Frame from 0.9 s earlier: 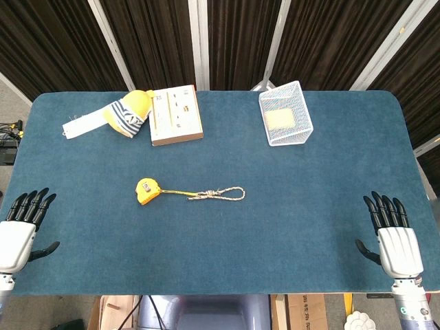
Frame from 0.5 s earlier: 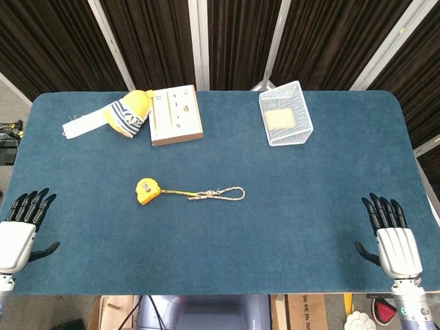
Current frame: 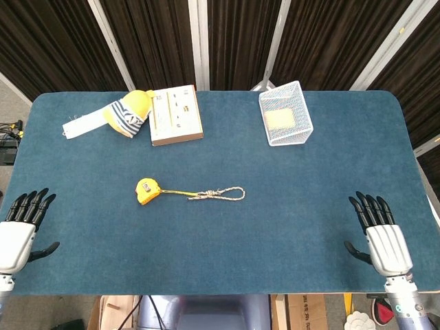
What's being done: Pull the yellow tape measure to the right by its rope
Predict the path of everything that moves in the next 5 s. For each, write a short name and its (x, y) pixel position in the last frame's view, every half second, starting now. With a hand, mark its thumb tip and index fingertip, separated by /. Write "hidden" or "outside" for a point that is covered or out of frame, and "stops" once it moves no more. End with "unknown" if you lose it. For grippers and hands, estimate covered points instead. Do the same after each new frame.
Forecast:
yellow tape measure: (147, 190) (147, 190) (147, 190) (147, 190) (147, 190) (147, 190) (147, 190) (147, 190) (149, 191) (173, 193) (199, 194)
braided rope loop: (219, 194) (219, 194) (219, 194) (219, 194) (219, 194) (219, 194) (219, 194) (219, 194) (221, 192) (245, 186) (271, 180)
right robot hand: (345, 242)/(349, 197) (309, 218)/(305, 186) (271, 205)/(267, 190) (251, 203)/(248, 191) (242, 202)/(239, 191) (239, 200)/(238, 193) (238, 198)/(238, 194) (238, 197)/(238, 194) (243, 195)/(243, 192) (267, 188)/(267, 184) (294, 181)/(295, 177)

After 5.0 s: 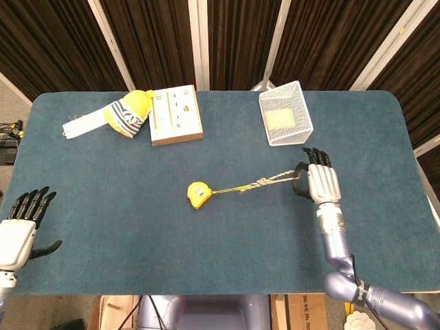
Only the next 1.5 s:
yellow tape measure: (199, 194) (234, 193) (280, 187) (307, 185)
braided rope loop: (271, 180) (305, 173) (351, 162) (373, 170)
right robot hand: (294, 181)/(295, 177) (329, 171)/(330, 167) (374, 158)/(376, 154) (395, 157)/(410, 145)

